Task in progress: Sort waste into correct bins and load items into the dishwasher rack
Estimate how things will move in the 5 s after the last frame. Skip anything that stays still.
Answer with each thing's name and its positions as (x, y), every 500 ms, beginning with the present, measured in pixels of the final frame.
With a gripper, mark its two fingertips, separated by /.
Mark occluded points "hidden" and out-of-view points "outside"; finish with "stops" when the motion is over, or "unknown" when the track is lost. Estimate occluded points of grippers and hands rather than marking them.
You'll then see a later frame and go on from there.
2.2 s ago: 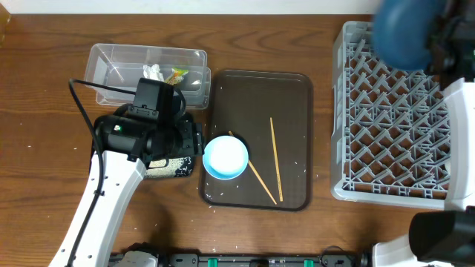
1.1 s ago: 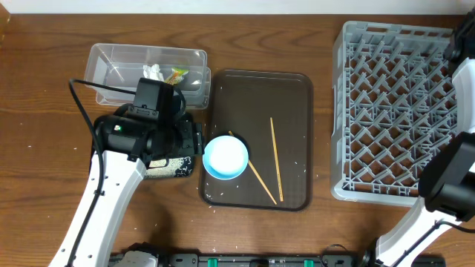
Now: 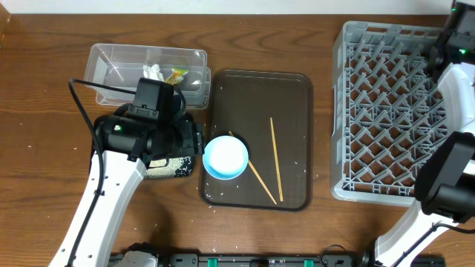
light blue bowl: (226, 157) (226, 157) (226, 157) (228, 157) (230, 157) hidden hidden (440, 61) (422, 68) hidden (407, 83)
left gripper: (194, 141)/(154, 141) (194, 141)/(154, 141) (178, 151)/(142, 145) (174, 151)/(139, 144) (169, 151)/(136, 143) stops
right gripper: outside outside (301, 96)/(327, 83) (278, 119)/(296, 111) (254, 141)/(266, 139) (311, 99)/(321, 100) (406, 51)/(416, 53) (436, 62)/(448, 61) (402, 72)/(418, 71) (357, 79)/(384, 75) (298, 106)/(328, 100)

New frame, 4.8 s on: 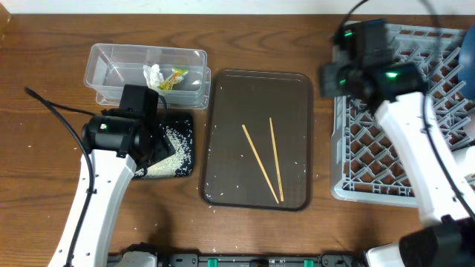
wooden chopstick: (276, 159) (276, 159) (276, 159) (309, 147) (341, 134) (361, 126) hidden hidden hidden hidden (347, 136)
wooden chopstick: (261, 164) (261, 164) (261, 164) (261, 164) (261, 164) (261, 164) (261, 164) (261, 164) (290, 139) (322, 121) (358, 131)
right gripper: (330, 83)/(364, 77) (278, 133)/(303, 129) (271, 152)/(282, 151) (305, 139)/(314, 139) (339, 126)/(345, 127) (342, 124)/(349, 124) (298, 138)/(309, 135) (254, 152)/(270, 147) (285, 129)/(295, 127) (319, 113)/(325, 112) (357, 118)/(364, 119)

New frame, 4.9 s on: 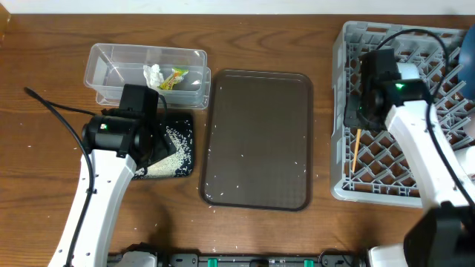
wooden chopstick: (359, 131) (354, 132) (348, 133) stops
left gripper: (168, 151)/(135, 142) (179, 140)/(142, 136) (191, 130)/(150, 129) (189, 144)/(147, 144) (182, 164)/(139, 164) (178, 171)/(134, 171) stops
right gripper: (358, 119)/(364, 119) (353, 115)/(366, 116) (348, 111)/(369, 113) (345, 128)/(375, 131) (353, 149)/(391, 151) (358, 167)/(401, 169) (359, 172)/(402, 172) (354, 156)/(402, 155) (346, 150)/(394, 147) (344, 153)/(389, 148) (344, 153)/(389, 148)

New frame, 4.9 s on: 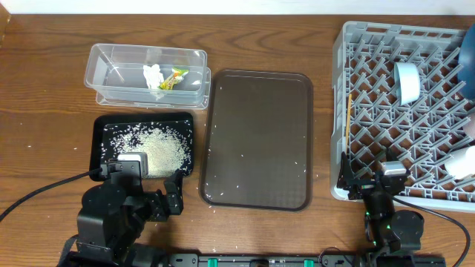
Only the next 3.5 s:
left gripper: (178, 171)/(134, 171) (177, 164)/(134, 164) (176, 156)/(135, 156) (175, 150)/(135, 151) stops

